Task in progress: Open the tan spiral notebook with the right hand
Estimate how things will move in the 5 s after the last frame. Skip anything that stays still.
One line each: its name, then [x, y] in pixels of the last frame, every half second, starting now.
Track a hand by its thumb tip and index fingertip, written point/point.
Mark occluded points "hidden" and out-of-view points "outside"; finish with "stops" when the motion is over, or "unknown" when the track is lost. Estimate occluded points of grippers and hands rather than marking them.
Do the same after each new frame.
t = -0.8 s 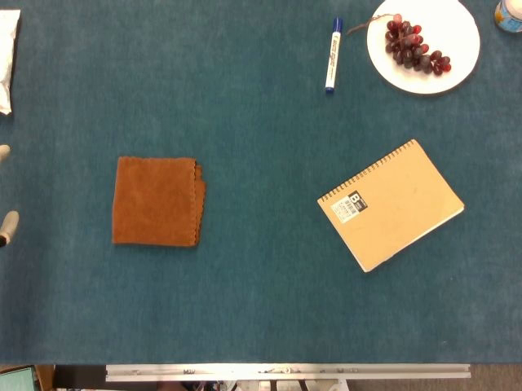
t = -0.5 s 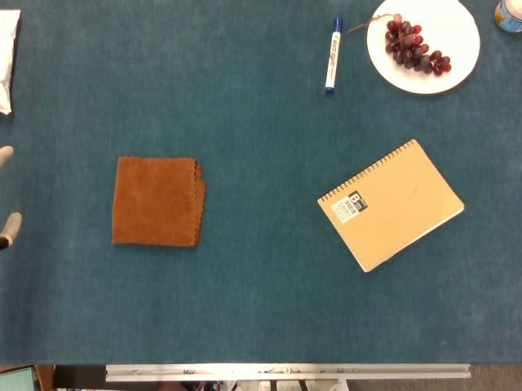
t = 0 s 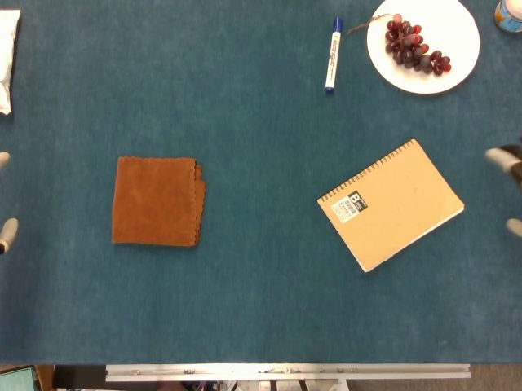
tan spiral notebook: [391, 205] [391, 205] [387, 203] [372, 195] [369, 194] [369, 194] [369, 195] [379, 197] [394, 200] stops
left robot hand: [13, 222]/[7, 156] [6, 228]/[1, 162] [2, 230]/[0, 164] [0, 229]/[0, 165] [4, 230]/[0, 166] outside outside outside outside outside outside
right robot hand: [509, 223]/[489, 153] [474, 219]/[442, 151] [455, 207]/[420, 141] [438, 181]/[403, 113] [422, 189]/[387, 127] [346, 211]/[307, 165] [323, 218]/[281, 178] [331, 227]/[288, 188] [367, 232]/[322, 190] [415, 220]/[379, 183] [431, 219]/[402, 188]

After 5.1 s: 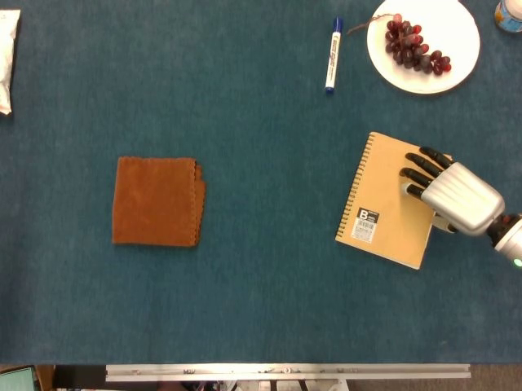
tan spiral notebook: [394, 200] [394, 200] [387, 195] [367, 188] [344, 182] [327, 176] [384, 191] [417, 207] [396, 202] [386, 203] [386, 203]
right robot hand: [432, 219]/[404, 188] [437, 216]/[409, 184] [429, 208]/[403, 180] [409, 200]/[388, 179] [385, 194]/[369, 176] [360, 179]/[347, 165] [414, 186]/[404, 171] [409, 182]/[401, 172] [336, 178]/[325, 171] [342, 163]/[299, 126] [393, 148]/[356, 98]

